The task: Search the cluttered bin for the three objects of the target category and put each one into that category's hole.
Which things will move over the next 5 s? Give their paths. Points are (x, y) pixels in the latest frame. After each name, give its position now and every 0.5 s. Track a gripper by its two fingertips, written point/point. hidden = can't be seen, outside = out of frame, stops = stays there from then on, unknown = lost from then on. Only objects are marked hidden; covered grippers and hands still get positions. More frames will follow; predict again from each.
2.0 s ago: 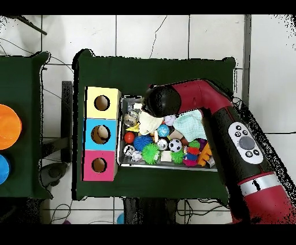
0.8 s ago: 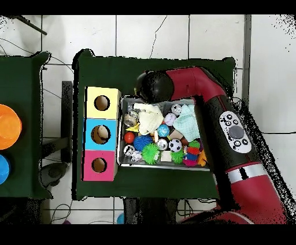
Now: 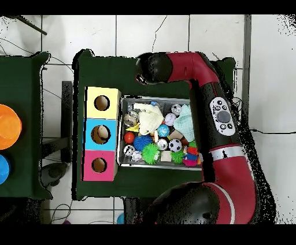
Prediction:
gripper: (144, 76)/(148, 67) (152, 74)/(157, 66) (157, 72)/(163, 63) (156, 78)/(161, 69) (156, 85)/(160, 77) (162, 92)/(166, 83) (168, 102)/(172, 93) (168, 108)/(172, 99) (165, 112)/(169, 104) (161, 121)/(165, 113) (157, 126)/(161, 118)

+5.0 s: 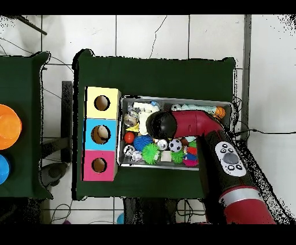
gripper: (157, 126)/(161, 118) (146, 122)/(151, 114) (140, 115)/(145, 106) (143, 102)/(148, 94) (145, 96)/(150, 88) (147, 99)/(152, 91) (152, 101)/(158, 94) (156, 103)/(161, 96) (158, 103)/(163, 96) (156, 106)/(161, 99) (155, 105)/(161, 98)

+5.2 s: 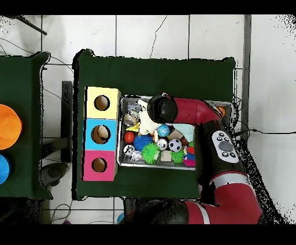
gripper: (155, 105)/(161, 98) (155, 105)/(161, 98) (155, 105)/(161, 98) (155, 105)/(161, 98) (161, 98)/(161, 98) (161, 98)/(161, 98) (157, 103)/(160, 98) (156, 104)/(161, 97) (156, 103)/(161, 96) (157, 101)/(162, 94) (157, 101)/(162, 94)

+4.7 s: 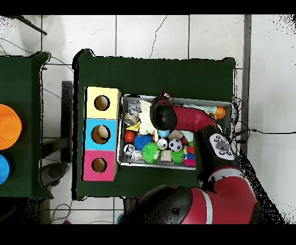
gripper: (157, 101)/(162, 94) (157, 101)/(162, 94) (157, 101)/(162, 94) (158, 101)/(163, 95) (157, 102)/(162, 95) (157, 103)/(162, 96) (158, 104)/(163, 97) (158, 105)/(163, 98) (158, 105)/(163, 98) (157, 104)/(162, 97) (151, 104)/(156, 97)

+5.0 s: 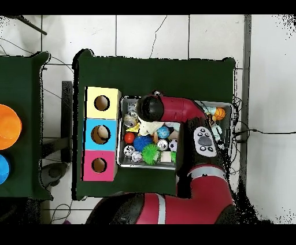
gripper: (151, 104)/(156, 97) (149, 104)/(154, 97) (151, 102)/(157, 95) (157, 100)/(162, 93) (166, 104)/(171, 98) (166, 104)/(172, 98) (166, 108)/(171, 102) (165, 118)/(170, 112) (160, 123)/(165, 117) stops

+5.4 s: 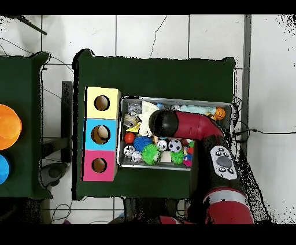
gripper: (162, 124)/(167, 117) (159, 126)/(164, 119) (157, 126)/(162, 119) (157, 125)/(162, 119) (153, 123)/(158, 117) (152, 120)/(152, 120) (150, 123)/(150, 123) (147, 126)/(153, 121) stops

